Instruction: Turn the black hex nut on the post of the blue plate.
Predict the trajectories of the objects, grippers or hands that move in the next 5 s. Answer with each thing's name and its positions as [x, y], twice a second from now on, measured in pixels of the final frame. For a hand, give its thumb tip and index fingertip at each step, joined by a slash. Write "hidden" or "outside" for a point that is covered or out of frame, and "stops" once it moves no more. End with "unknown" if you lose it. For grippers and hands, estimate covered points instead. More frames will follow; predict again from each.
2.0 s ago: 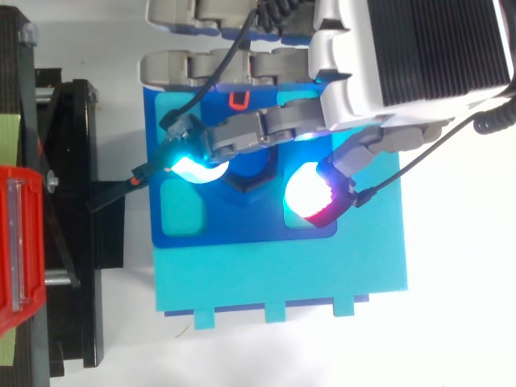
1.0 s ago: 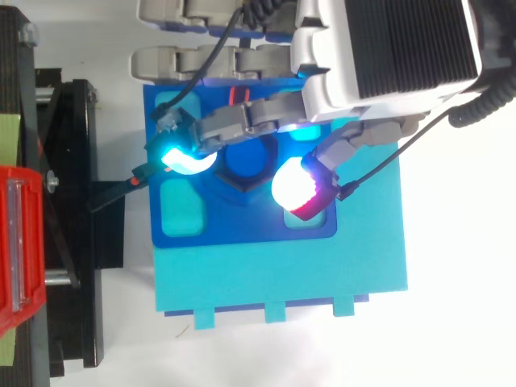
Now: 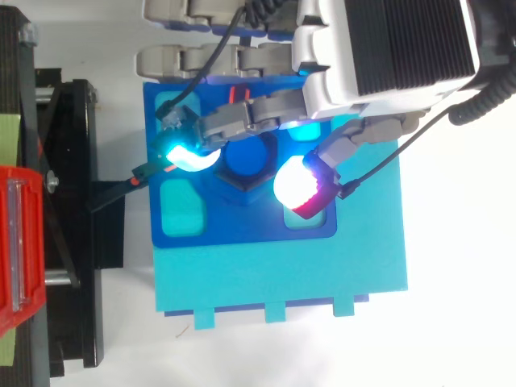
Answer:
robot hand with glowing fingertips: [291, 184]/[194, 156] [291, 187]/[195, 159] [291, 189]/[196, 161] [290, 193]/[195, 164] [289, 194]/[193, 166] [286, 198]/[193, 171] [278, 200]/[187, 173] [279, 195]/[185, 165] [283, 188]/[188, 154] [286, 181]/[193, 144] [286, 179]/[194, 140]

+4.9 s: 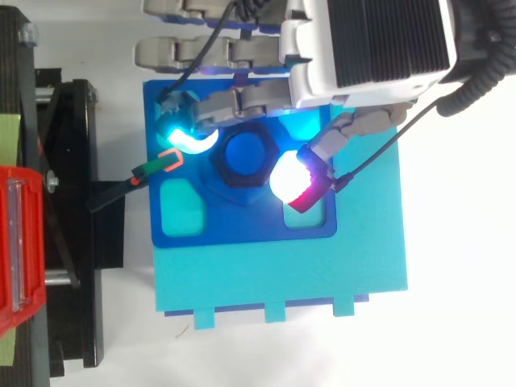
robot hand with glowing fingertips: [286, 178]/[194, 139] [286, 182]/[194, 144] [300, 182]/[202, 138] [307, 177]/[208, 130] [323, 166]/[225, 116] [335, 162]/[239, 110] [347, 167]/[253, 113] [357, 171]/[266, 117] [364, 179]/[275, 123] [372, 196]/[285, 134] [394, 213]/[309, 155]

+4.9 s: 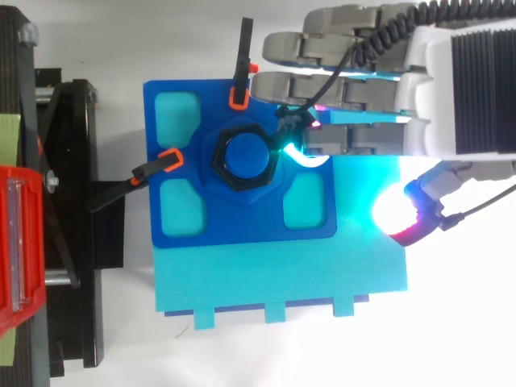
robot hand with glowing fingertips: [391, 210]/[307, 153] [405, 224]/[318, 162] [413, 242]/[317, 171] [374, 259]/[267, 202] [296, 258]/[192, 238] [280, 240]/[182, 220] [278, 231]/[182, 210] [277, 225]/[183, 204] [271, 221]/[179, 200] [266, 219]/[175, 199] [266, 214]/[177, 193]

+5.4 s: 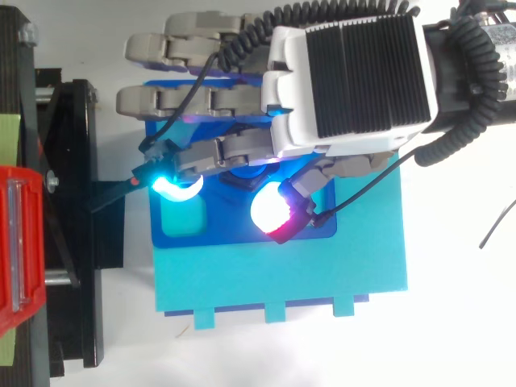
robot hand with glowing fingertips: [268, 209]/[178, 187] [268, 205]/[178, 181] [271, 201]/[181, 176] [277, 196]/[189, 170] [282, 191]/[193, 166] [290, 186]/[197, 155] [300, 179]/[204, 143] [312, 172]/[212, 129] [324, 167]/[223, 122] [336, 164]/[236, 117] [350, 162]/[252, 112]

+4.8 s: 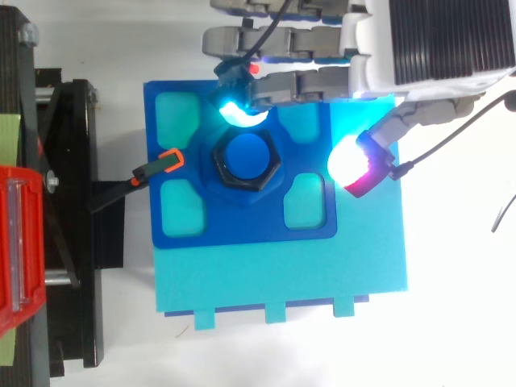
robot hand with glowing fingertips: [345, 163]/[244, 113] [358, 160]/[264, 111] [368, 161]/[279, 117] [374, 152]/[280, 106] [380, 144]/[282, 95] [370, 142]/[266, 95] [325, 166]/[220, 125] [293, 183]/[192, 147] [287, 185]/[188, 149] [273, 195]/[178, 156] [276, 194]/[182, 155]

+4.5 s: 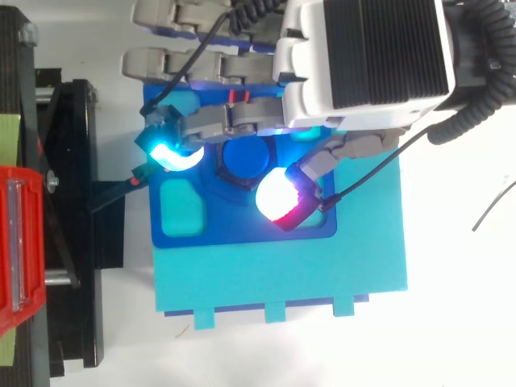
robot hand with glowing fingertips: [273, 195]/[178, 156] [276, 194]/[182, 155] [279, 192]/[186, 154] [282, 190]/[189, 153] [287, 186]/[193, 150] [291, 181]/[196, 146] [305, 170]/[208, 133] [324, 156]/[226, 118] [343, 152]/[247, 114] [361, 155]/[266, 115] [372, 154]/[277, 116]

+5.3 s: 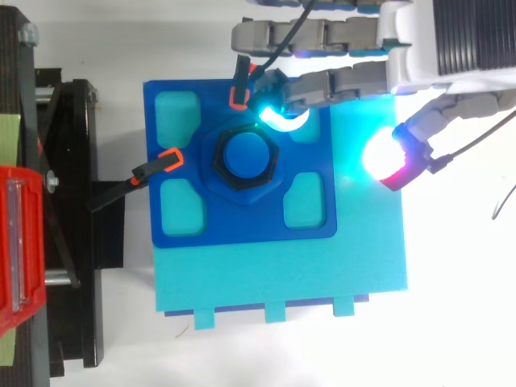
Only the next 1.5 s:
robot hand with glowing fingertips: [380, 155]/[285, 117] [366, 154]/[265, 116] [352, 154]/[246, 114] [344, 154]/[235, 114]

